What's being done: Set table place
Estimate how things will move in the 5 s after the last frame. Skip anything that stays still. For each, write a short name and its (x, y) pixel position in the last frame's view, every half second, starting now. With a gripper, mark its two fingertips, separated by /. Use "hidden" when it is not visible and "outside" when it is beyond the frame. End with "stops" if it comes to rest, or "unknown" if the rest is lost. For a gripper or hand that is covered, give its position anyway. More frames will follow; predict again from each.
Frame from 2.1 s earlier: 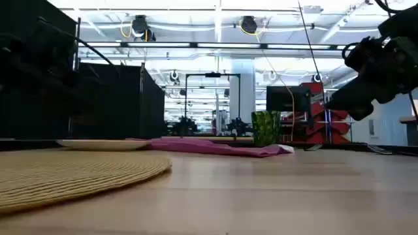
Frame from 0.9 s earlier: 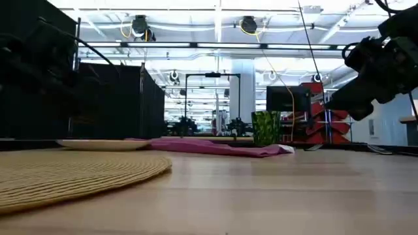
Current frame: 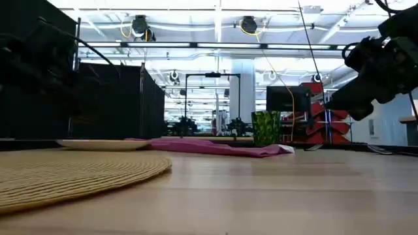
orange and white patterned plate: (103, 144) (103, 144) (103, 144) (103, 144) (103, 144) (103, 144) (103, 144) (103, 144) (105, 144) (110, 145) (118, 145)
left gripper: (104, 116)/(100, 117) (107, 112)/(103, 114) (117, 94)/(115, 96) (128, 47)/(126, 49) (113, 35)/(110, 37) (80, 48)/(76, 50) (100, 91)/(85, 92) (91, 121)/(76, 121) (87, 133)/(76, 133) (89, 120)/(80, 121) (95, 91)/(86, 91)
right gripper: (325, 104)/(326, 108) (327, 92)/(323, 102) (321, 33)/(314, 47) (315, 0)/(307, 5) (255, 7)/(252, 9) (169, 20)/(170, 23) (138, 3)/(140, 7) (144, 0)/(146, 0) (151, 0)/(153, 0) (159, 15)/(161, 17) (167, 40)/(169, 44)

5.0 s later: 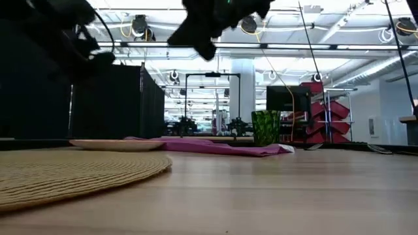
round woven placemat: (56, 177) (56, 177) (63, 178) (111, 184) (178, 191) (202, 192) stops
left gripper: (95, 91)/(86, 91) (112, 54)/(109, 56) (110, 52)/(108, 55) (111, 52)/(108, 55) (112, 50)/(109, 53) (114, 46)/(111, 48) stops
right gripper: (167, 40)/(169, 44) (136, 111)/(138, 114) (147, 151)/(152, 154) (212, 158)/(217, 159) (270, 142)/(273, 142) (263, 99)/(266, 99) (170, 104)/(174, 108) (151, 117)/(164, 125) (154, 125)/(165, 135) (157, 131)/(168, 137) (158, 134)/(168, 140)

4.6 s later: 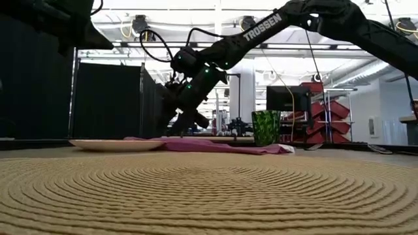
orange and white patterned plate: (118, 145) (118, 145) (116, 145) (110, 145) (104, 144) (101, 145) (104, 145) (115, 146) stops
right gripper: (157, 133)/(168, 138) (158, 134)/(168, 140) (158, 136)/(167, 142) (153, 138)/(162, 144) (148, 140)/(157, 146) (147, 139)/(152, 147) (150, 137)/(154, 143) (164, 134)/(169, 137) (169, 133)/(177, 137) (163, 134)/(176, 140) (162, 142)/(172, 148)

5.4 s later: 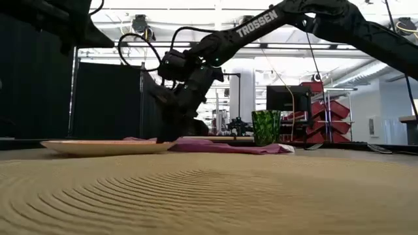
round woven placemat: (209, 193) (221, 195) (232, 195) (245, 195) (248, 195) (248, 195) (248, 195) (248, 195) (249, 195) (249, 195) (278, 193)
orange and white patterned plate: (109, 148) (121, 142) (147, 137) (165, 143) (168, 148) (169, 149) (169, 149) (169, 149) (164, 149) (156, 149) (153, 148)
left gripper: (114, 44)/(112, 47) (114, 44)/(112, 47) (114, 44)/(112, 47) (115, 44)/(112, 47) (116, 44)/(113, 46) (117, 45)/(114, 47) (129, 46)/(126, 49) (135, 51)/(132, 53) stops
right gripper: (159, 142)/(163, 146) (161, 127)/(166, 131) (195, 116)/(198, 119) (224, 124)/(228, 126) (240, 132)/(244, 134) (247, 80)/(250, 91) (247, 100)/(257, 112) (232, 121)/(242, 133) (221, 132)/(230, 143) (214, 138)/(224, 150) (210, 139)/(218, 149)

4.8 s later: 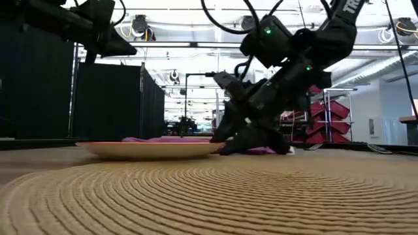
round woven placemat: (250, 195) (320, 189) (325, 187) (325, 187) (316, 189) (311, 190) (311, 190) (311, 190) (311, 190) (288, 192) (248, 194)
orange and white patterned plate: (151, 149) (156, 147) (195, 126) (321, 118) (327, 120) (323, 142) (315, 163) (313, 163) (313, 163) (303, 164) (281, 167)
right gripper: (210, 142)/(220, 153) (208, 134)/(215, 142) (230, 92)/(236, 99) (318, 89)/(325, 96) (338, 113)/(344, 120) (352, 138)/(358, 142) (356, 141)/(361, 142) (369, 136)/(375, 137) (366, 147)/(372, 148) (341, 158)/(347, 158) (300, 151)/(307, 152)

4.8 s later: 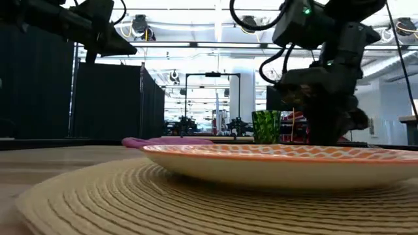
round woven placemat: (255, 194) (237, 195) (219, 195) stops
orange and white patterned plate: (288, 166) (271, 167) (255, 168) stops
magenta cloth napkin: (208, 146) (208, 146) (208, 146) (208, 146) (208, 146) (208, 146) (208, 146) (208, 146) (208, 146) (207, 146) (186, 147)
left gripper: (137, 50)/(135, 53) (135, 48)/(133, 51) (133, 46)/(131, 49) (134, 29)/(133, 32) (136, 13)/(135, 16) (149, 24)/(148, 28) (170, 60)/(167, 63) (191, 106)/(186, 109) (196, 131)/(191, 134) (185, 144)/(180, 146) (158, 147)/(152, 149)
right gripper: (319, 159)/(325, 159) (273, 139)/(279, 141) (227, 120)/(233, 123) (266, 69)/(269, 75) (306, 18)/(306, 27) (310, 22)/(313, 31) (297, 37)/(305, 49) (283, 59)/(290, 70) (281, 55)/(288, 66) (281, 52)/(287, 63) (280, 50)/(286, 62)

